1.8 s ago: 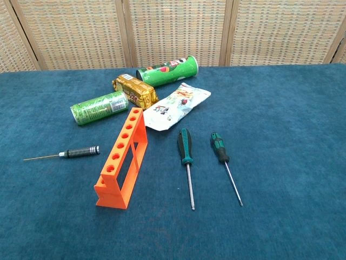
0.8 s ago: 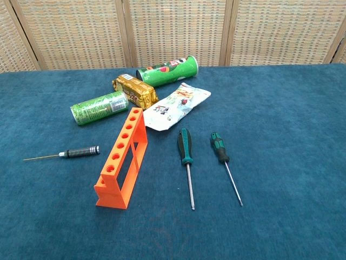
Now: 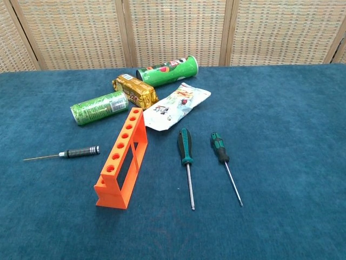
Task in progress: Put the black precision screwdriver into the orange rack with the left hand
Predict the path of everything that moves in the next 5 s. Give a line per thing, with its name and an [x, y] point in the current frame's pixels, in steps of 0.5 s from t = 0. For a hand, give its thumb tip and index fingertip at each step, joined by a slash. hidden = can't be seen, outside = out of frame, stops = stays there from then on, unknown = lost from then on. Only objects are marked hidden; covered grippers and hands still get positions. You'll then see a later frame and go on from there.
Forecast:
black precision screwdriver: [70, 153] [70, 153] [70, 153] [70, 153] [70, 153] [70, 153] [71, 152] [90, 132] [93, 96] [100, 67] [120, 68]
left robot hand: outside [2, 101]/[8, 82] [47, 132]/[52, 116] [68, 143]/[71, 130] [78, 152]/[82, 140] [86, 156]/[89, 144] [90, 154]/[90, 146] [104, 132]/[105, 123] [103, 88]/[100, 78] [106, 53]/[100, 42] [125, 55]/[117, 42]

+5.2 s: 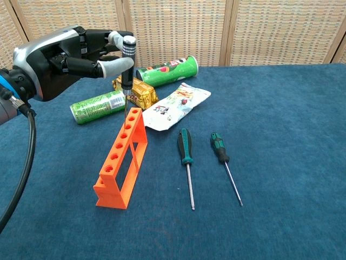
black precision screwdriver: [128, 74] [129, 75] [133, 71] [134, 75] [136, 75] [130, 80] [131, 93] [126, 103] [123, 111] [122, 115] [122, 115]
left robot hand: [132, 62]/[124, 49] [135, 62]/[128, 50] [138, 60]/[130, 47] [140, 65]/[132, 51] [141, 65]/[133, 51] [135, 68]/[126, 55] [136, 82]/[129, 69] [128, 93]/[121, 81] [124, 100]/[117, 88] [122, 105]/[114, 92] [120, 107]/[113, 93]

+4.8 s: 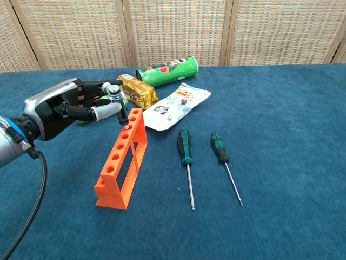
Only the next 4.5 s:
left robot hand: [121, 106]/[113, 94] [119, 108]/[113, 93] [118, 107]/[124, 93] [106, 94]/[122, 70] [80, 77]/[109, 58] [89, 81]/[124, 64] [100, 82]/[136, 65] [106, 84]/[142, 66] [107, 78]/[142, 59] [96, 51]/[125, 25]

